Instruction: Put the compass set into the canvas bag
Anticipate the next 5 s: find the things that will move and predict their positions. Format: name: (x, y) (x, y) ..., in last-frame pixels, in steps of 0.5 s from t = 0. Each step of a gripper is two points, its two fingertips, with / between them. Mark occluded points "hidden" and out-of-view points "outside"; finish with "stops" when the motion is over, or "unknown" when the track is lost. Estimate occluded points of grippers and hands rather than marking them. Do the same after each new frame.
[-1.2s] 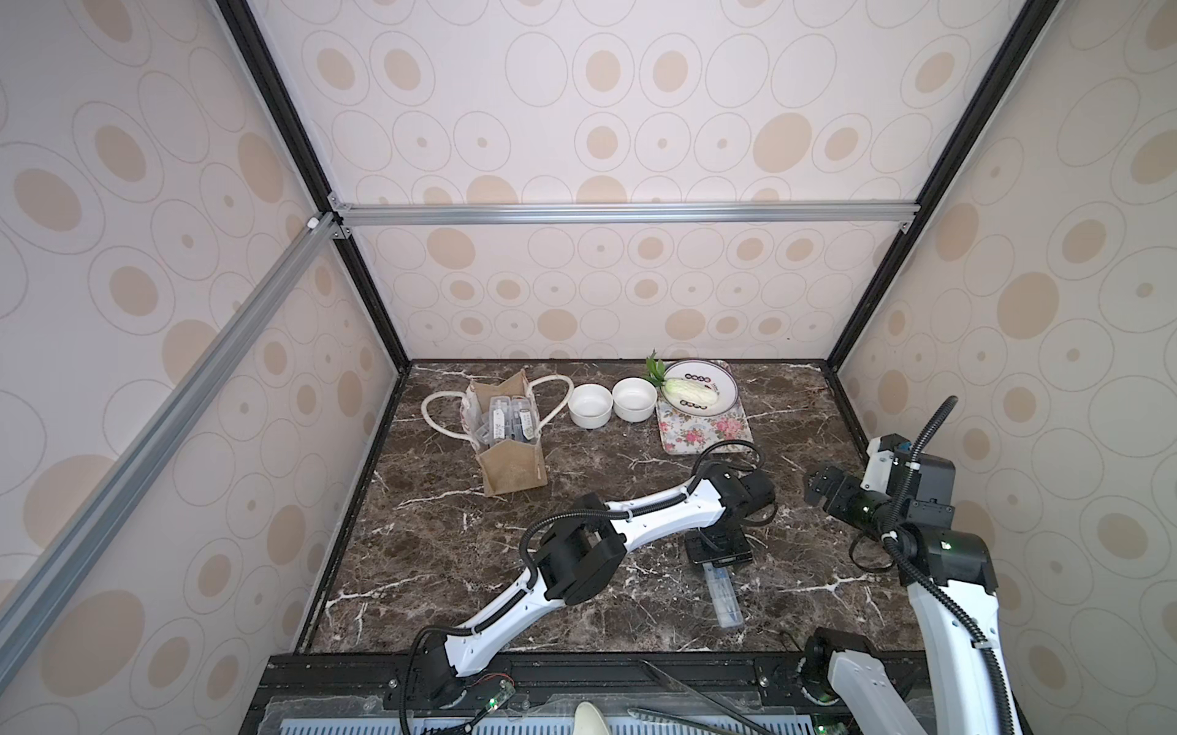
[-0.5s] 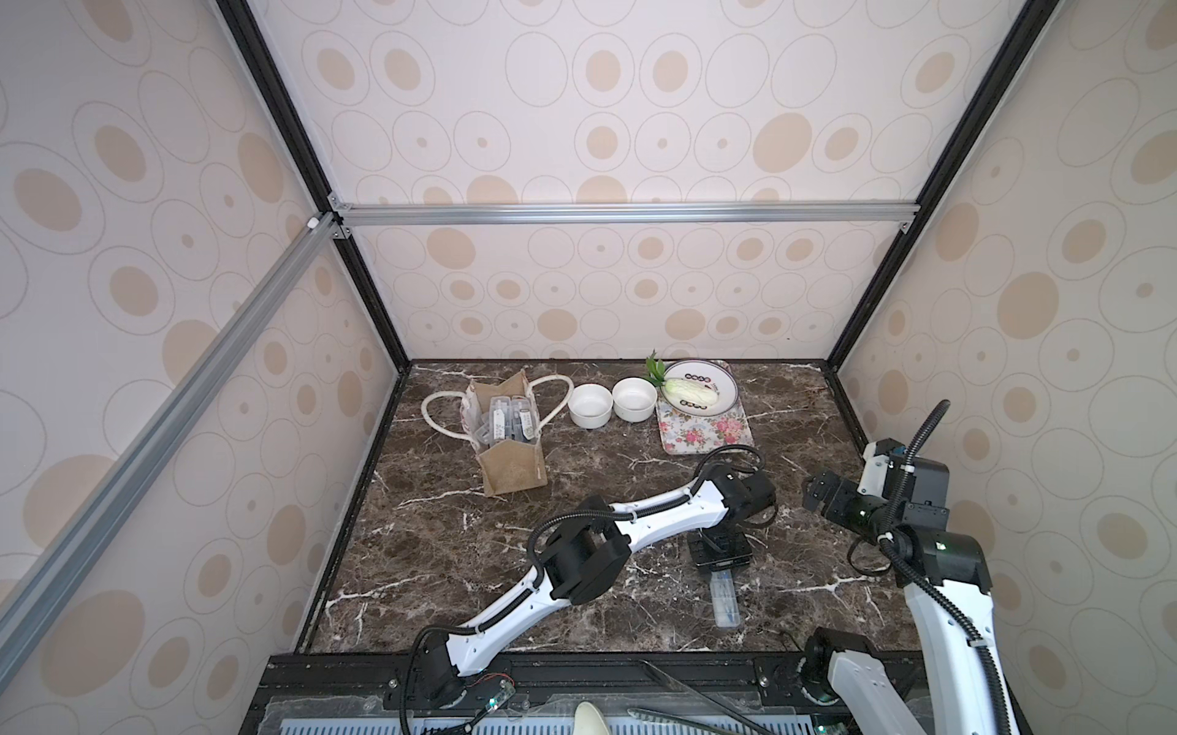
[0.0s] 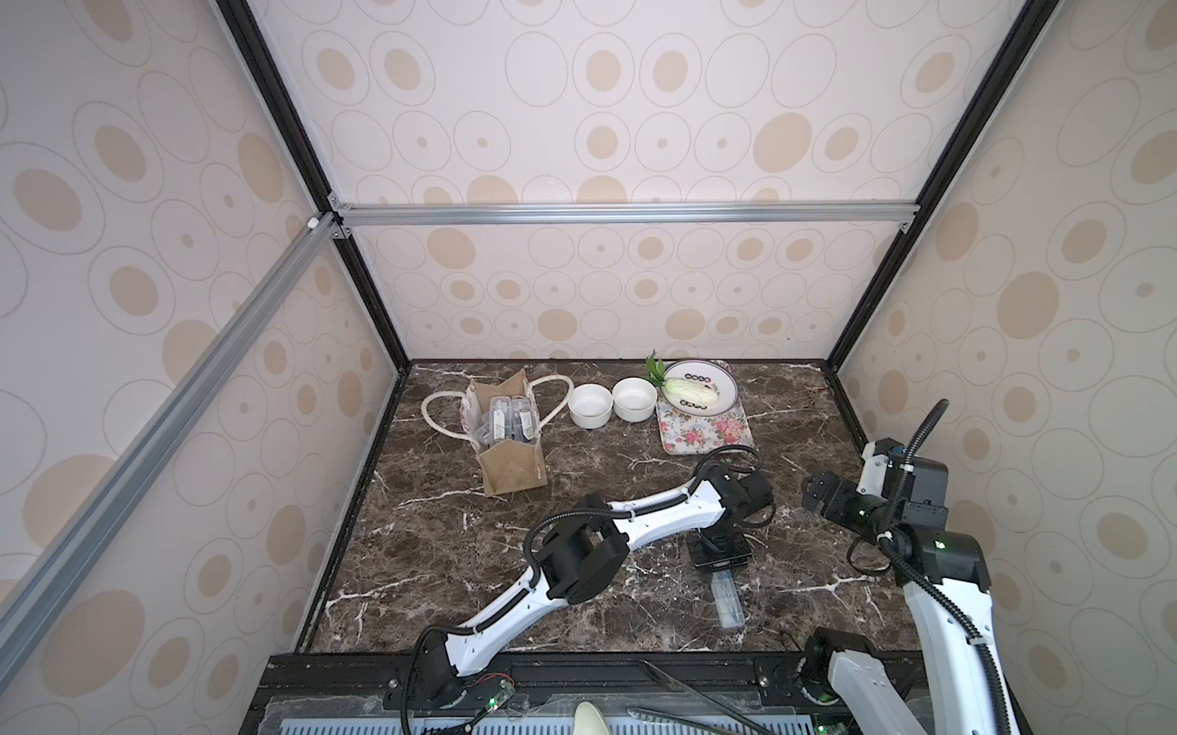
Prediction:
clear plastic compass set case: (725, 594) (691, 533) (658, 473) (555, 406) (498, 390) (497, 413) (494, 423) (489, 425) (485, 427) stops
robot's left gripper: (710, 582)/(729, 577) (677, 544)/(695, 537) (641, 468)/(659, 461) (537, 369)/(555, 360) (479, 368)/(495, 358) (482, 417)/(498, 409) (479, 426)/(498, 416) (478, 404)/(503, 390) (493, 403)/(519, 390) (490, 410)/(516, 397) (420, 382)/(472, 364)
robot's right gripper: (805, 482)/(854, 504) (800, 482)/(848, 505) (791, 483)/(833, 505) (767, 483)/(808, 501) (751, 474)/(792, 489) (747, 473)/(787, 488) (743, 470)/(783, 484) (739, 472)/(778, 486) (735, 472)/(774, 485) (735, 472)/(773, 485) (744, 462)/(790, 472)

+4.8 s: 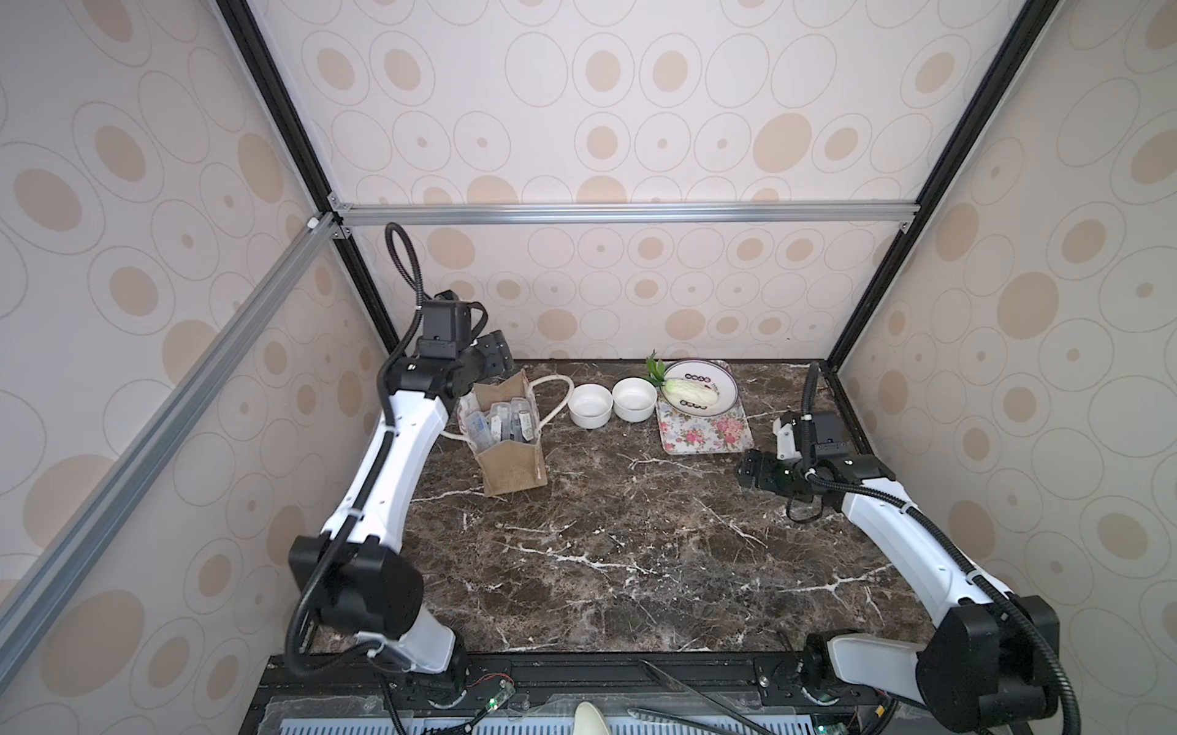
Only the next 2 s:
robot's left gripper: (470, 364)/(505, 350) (394, 443)/(446, 421) (405, 487)/(454, 466) (421, 492)/(467, 477) (438, 463)/(484, 455)
robot's right gripper: (738, 468)/(779, 479) (762, 456)/(811, 462) (775, 468)/(824, 472) (747, 466)/(791, 464) (743, 460)/(786, 456)

